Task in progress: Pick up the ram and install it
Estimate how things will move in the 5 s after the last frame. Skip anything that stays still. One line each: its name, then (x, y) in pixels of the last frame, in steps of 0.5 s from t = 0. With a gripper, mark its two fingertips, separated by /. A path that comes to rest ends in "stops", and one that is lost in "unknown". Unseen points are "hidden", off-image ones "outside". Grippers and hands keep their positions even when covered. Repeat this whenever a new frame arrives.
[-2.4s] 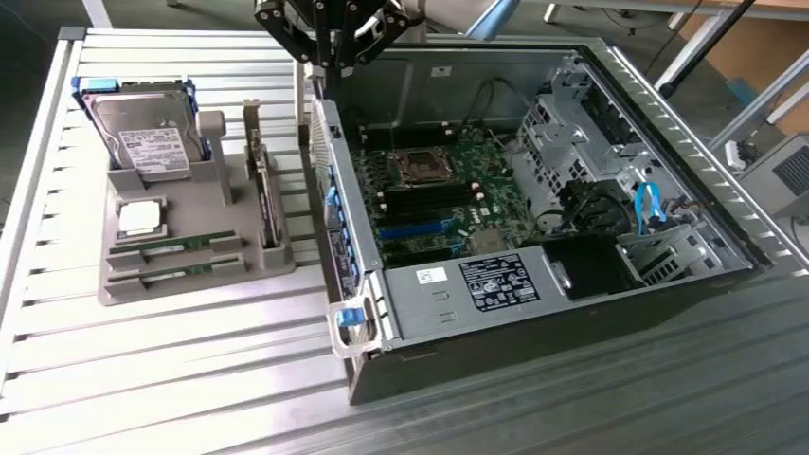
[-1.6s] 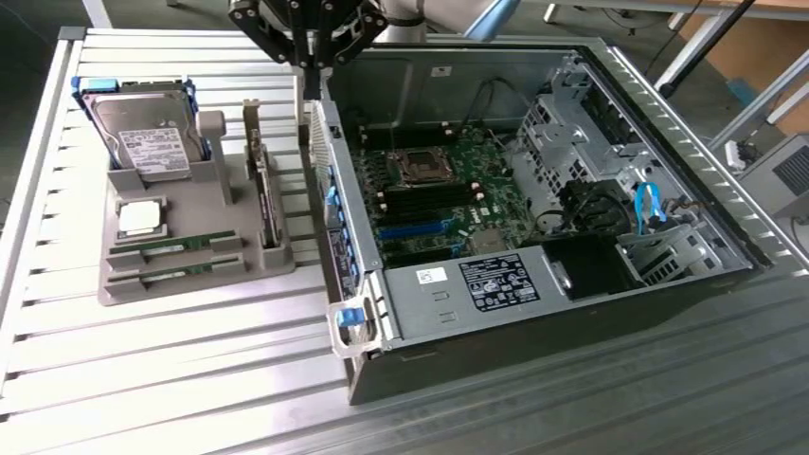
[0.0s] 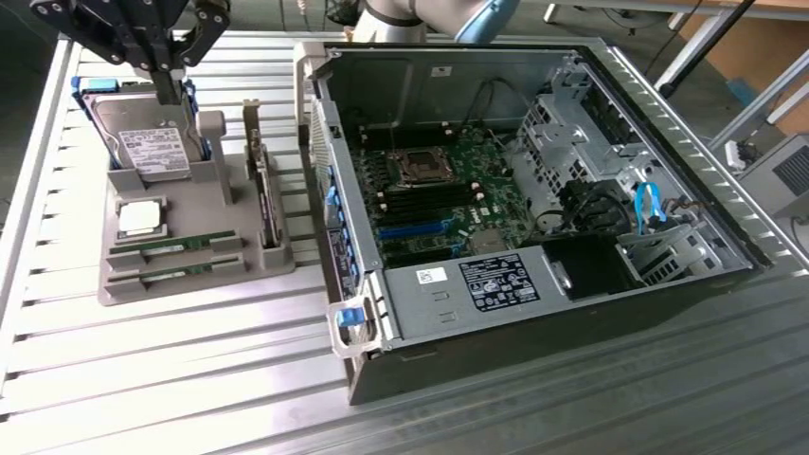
black two-finger gripper: (164, 104)/(173, 104) (163, 106)/(172, 106) (161, 109)/(171, 109) (160, 115)/(170, 115) (160, 123)/(170, 123) (160, 132)/(170, 132) (159, 140)/(169, 140) stops

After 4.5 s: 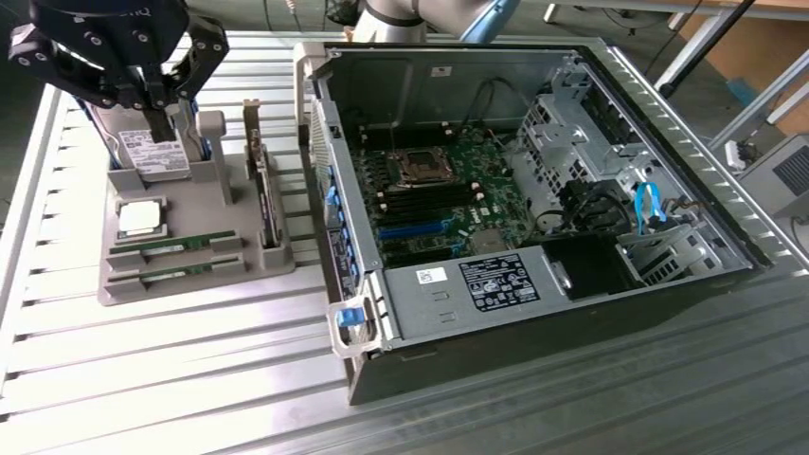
black two-finger gripper: (159, 142)/(169, 140) (159, 143)/(168, 140) (159, 144)/(167, 140) (159, 144)/(166, 141) (158, 145)/(165, 141) (158, 146)/(163, 142) (157, 147)/(161, 142) (157, 149)/(160, 144) (157, 153)/(160, 148) (156, 157)/(159, 152) (148, 168)/(151, 163)

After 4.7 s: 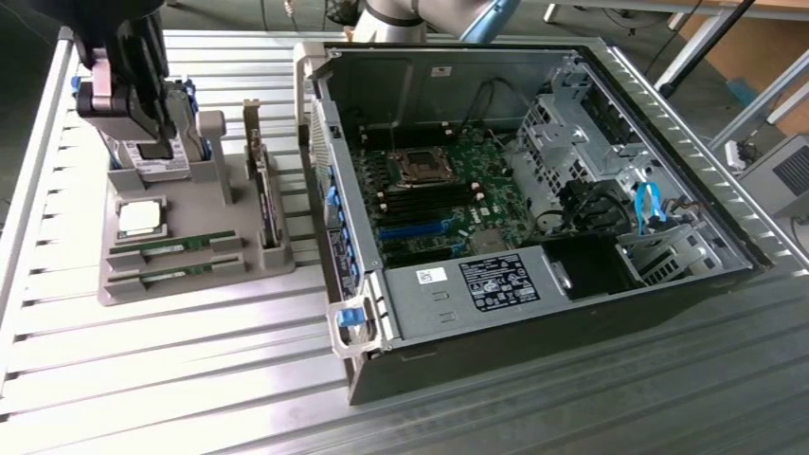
black two-finger gripper: (155, 158)/(158, 153) (144, 174)/(146, 169) (125, 189)/(128, 184) (113, 198)/(115, 193) (116, 204)/(118, 198) (126, 217)/(129, 211) (143, 228)/(145, 222) (161, 237)/(163, 230) (165, 244)/(167, 235) (169, 250)/(170, 241) (172, 257)/(173, 247)

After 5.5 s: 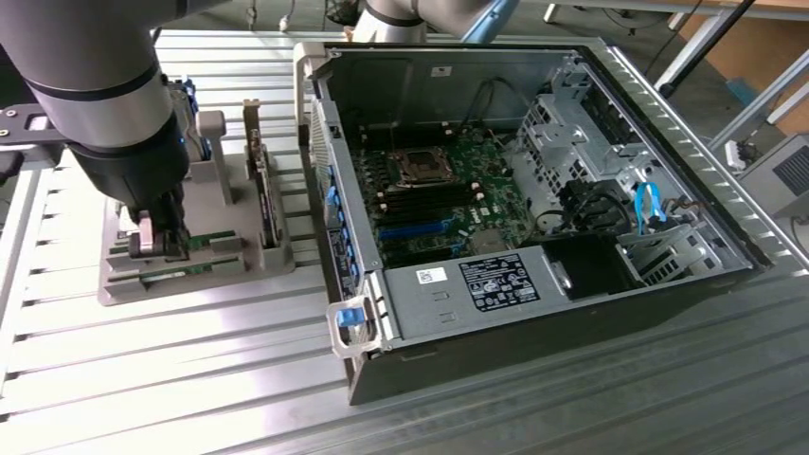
green RAM stick: (176, 273) (176, 273) (176, 273) (176, 273) (176, 273) (176, 273) (176, 273) (176, 273) (174, 270) (171, 264) (165, 253)
black two-finger gripper: (176, 263)/(176, 253) (176, 266)/(176, 256) (177, 270)/(177, 260) (177, 274)/(177, 263) (178, 276)/(177, 266) (178, 278)/(177, 268) (178, 279)/(177, 269) (178, 277)/(177, 272) (177, 274)/(176, 269) (173, 268)/(172, 263) (168, 256)/(167, 251)

